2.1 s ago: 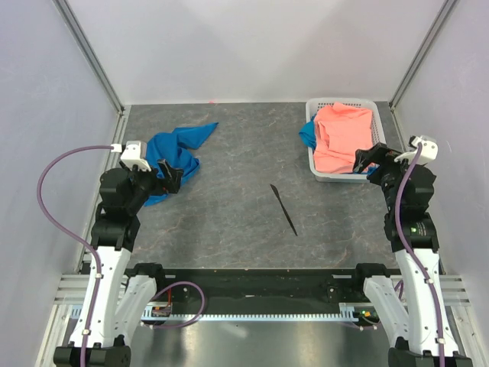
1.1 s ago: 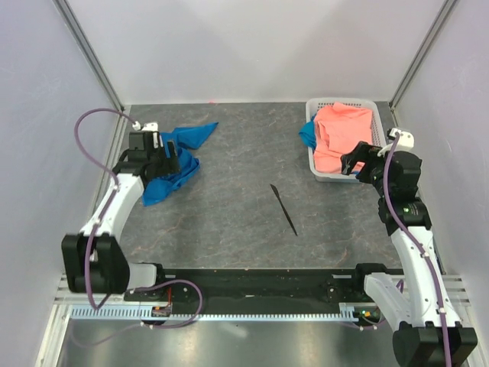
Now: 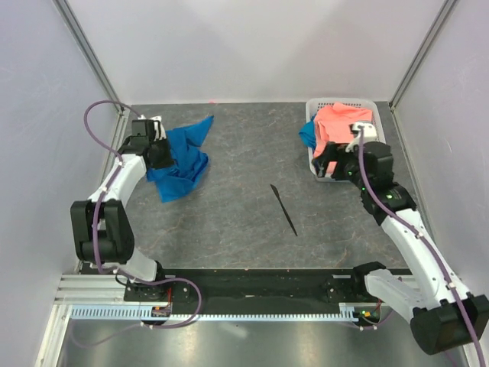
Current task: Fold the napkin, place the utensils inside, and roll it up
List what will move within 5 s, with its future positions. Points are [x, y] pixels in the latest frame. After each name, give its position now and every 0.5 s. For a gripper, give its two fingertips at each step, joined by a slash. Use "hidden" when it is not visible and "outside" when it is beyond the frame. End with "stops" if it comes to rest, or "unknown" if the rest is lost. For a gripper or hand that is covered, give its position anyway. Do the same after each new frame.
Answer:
blue napkin: [180, 159] [200, 162] [209, 163] [209, 163] [211, 164] [216, 157] [218, 162] [217, 163] [216, 163] [216, 162] [225, 166]
robot's left gripper: [174, 163]/[174, 163] [200, 154]/[200, 154] [203, 155]/[203, 155] [202, 155]/[202, 155] [194, 154]/[194, 154] [185, 166]/[185, 166] [193, 178]/[193, 178] [188, 179]/[188, 179] [188, 178]/[188, 178] [184, 178]/[184, 178] [193, 187]/[205, 188]
robot's right gripper: [313, 160]/[335, 159] [243, 197]/[261, 192] [233, 193]/[247, 191] [235, 183]/[245, 182] [244, 180]/[244, 180] [243, 120]/[249, 119] [258, 193]/[273, 190] [228, 197]/[240, 193] [225, 193]/[234, 189] [229, 190]/[229, 190] [278, 191]/[278, 191]

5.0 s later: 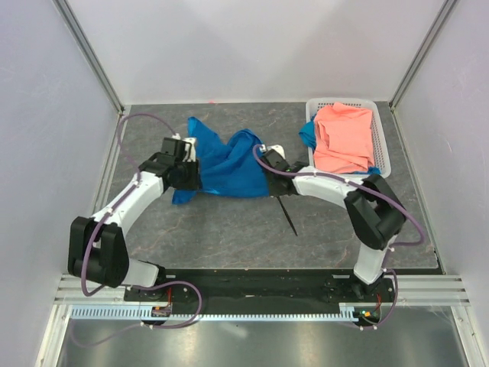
blue napkin: [225, 165] [225, 176] [225, 176] [225, 176] [225, 176] [217, 165] [221, 166] [208, 199] [193, 106] [213, 144] [245, 177]
robot's left gripper: [193, 186]/[201, 186] [165, 199]/[188, 190] [158, 213]/[174, 203] [163, 214]/[172, 208] [170, 205]/[170, 205] [158, 165]/[158, 165] [113, 134]/[113, 134] [145, 104]/[145, 104] [106, 55]/[106, 55] [145, 186]/[149, 183] [137, 178]/[157, 166]
robot's right gripper: [276, 191]/[276, 191] [291, 196]/[291, 196] [287, 198]/[287, 198] [284, 200]/[284, 200] [284, 201]/[284, 201] [285, 166]/[285, 166] [331, 118]/[331, 118] [268, 110]/[268, 110] [277, 51]/[277, 51] [287, 177]/[287, 177] [285, 194]/[302, 194]

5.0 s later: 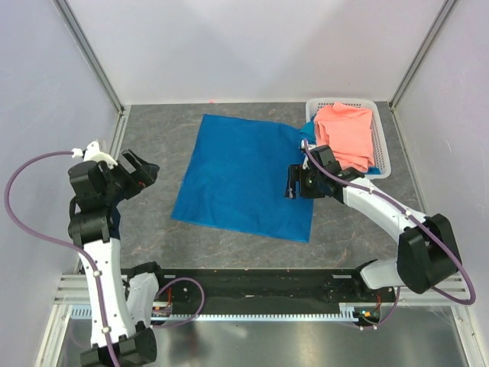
blue napkin: [245, 177] [245, 177] [245, 177] [239, 180] [232, 183] [226, 186] [225, 187] [225, 187] [225, 187] [223, 184] [220, 180]
robot's left gripper: [136, 179]/[156, 166] [177, 164]/[195, 156] [209, 180]/[227, 170] [201, 193]/[218, 181] [179, 199]/[193, 183] [174, 150]/[194, 142] [174, 170]/[197, 167] [173, 170]/[196, 167] [174, 171]/[196, 168] [175, 173]/[197, 170] [196, 182]/[216, 182]
robot's right gripper: [285, 195]/[302, 195] [296, 209]/[314, 211] [294, 200]/[313, 203] [292, 194]/[311, 197] [286, 199]/[304, 202] [276, 243]/[290, 243] [270, 249]/[280, 248] [274, 251]/[280, 251] [276, 251]/[276, 251] [250, 215]/[250, 215] [249, 184]/[262, 183]

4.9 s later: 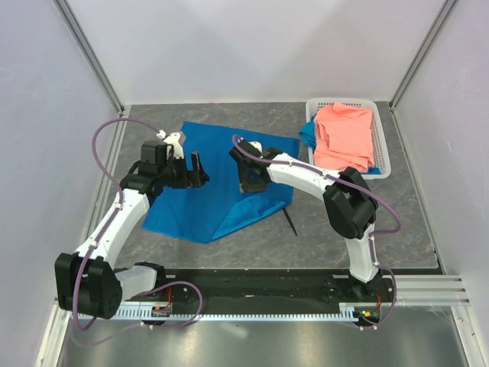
robot's left gripper: [187, 179]/[208, 178] [229, 183]/[241, 186] [238, 186]/[244, 189] [241, 189]/[246, 191] [244, 191]/[246, 192] [245, 192]/[248, 194] [247, 196]/[247, 196] [247, 193]/[247, 193] [243, 191]/[243, 191] [229, 164]/[229, 164] [213, 142]/[213, 142]
robot's right gripper: [246, 192]/[254, 191] [281, 168]/[294, 170] [296, 173]/[308, 176] [295, 174]/[307, 176] [295, 175]/[308, 178] [296, 177]/[309, 179] stops

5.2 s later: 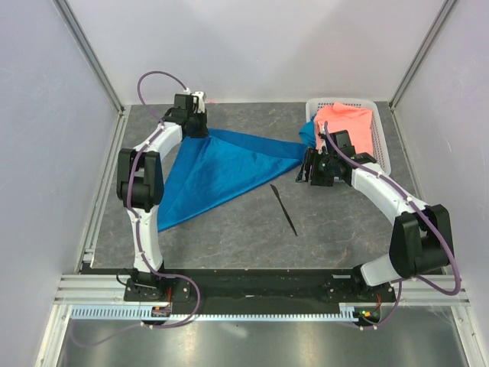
blue napkin: [215, 171] [214, 168] [213, 166] [212, 164] [210, 162] stops
black knife: [283, 209] [283, 209] [283, 209] [283, 209] [283, 209] [283, 209] [283, 209] [283, 209] [283, 209] [283, 210] [271, 201]
robot's left gripper: [208, 134]/[208, 134] [198, 128]/[198, 128] [194, 124]/[194, 124] [193, 123]/[193, 123] [191, 121]/[191, 121] [188, 122]/[188, 122] [180, 123]/[197, 121] [203, 125]/[222, 123] [194, 140]/[216, 138] [193, 153]/[214, 151] [191, 148]/[212, 147]
robot's right gripper: [297, 180]/[310, 182] [297, 176]/[311, 179] [298, 176]/[311, 179] [298, 176]/[311, 179] [298, 176]/[312, 180] [298, 178]/[311, 181] [298, 178]/[312, 181] [292, 186]/[306, 187] [279, 210]/[288, 208] [284, 215]/[287, 214] [274, 213]/[274, 213]

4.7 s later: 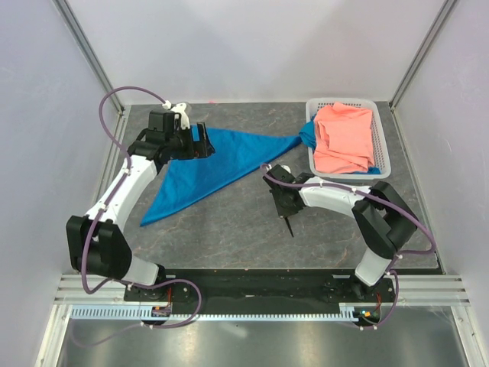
black knife: [283, 210] [264, 196] [245, 182] [233, 169] [231, 170] stops
robot's left gripper: [192, 152]/[214, 150] [190, 147]/[212, 146] [192, 148]/[213, 147] [191, 147]/[212, 146] [192, 147]/[213, 146] [194, 147]/[215, 146] [196, 147]/[216, 146] [198, 147]/[218, 146] [198, 148]/[218, 147] [200, 146]/[220, 145] [195, 146]/[216, 145]
robot's right gripper: [285, 215]/[285, 215] [265, 206]/[265, 206] [236, 181]/[236, 181] [229, 173]/[229, 173] [226, 169]/[226, 169] [225, 176]/[225, 176] [224, 172]/[224, 172] [224, 173]/[224, 173] [218, 167]/[223, 175] [227, 164]/[234, 172] [259, 159]/[263, 166]

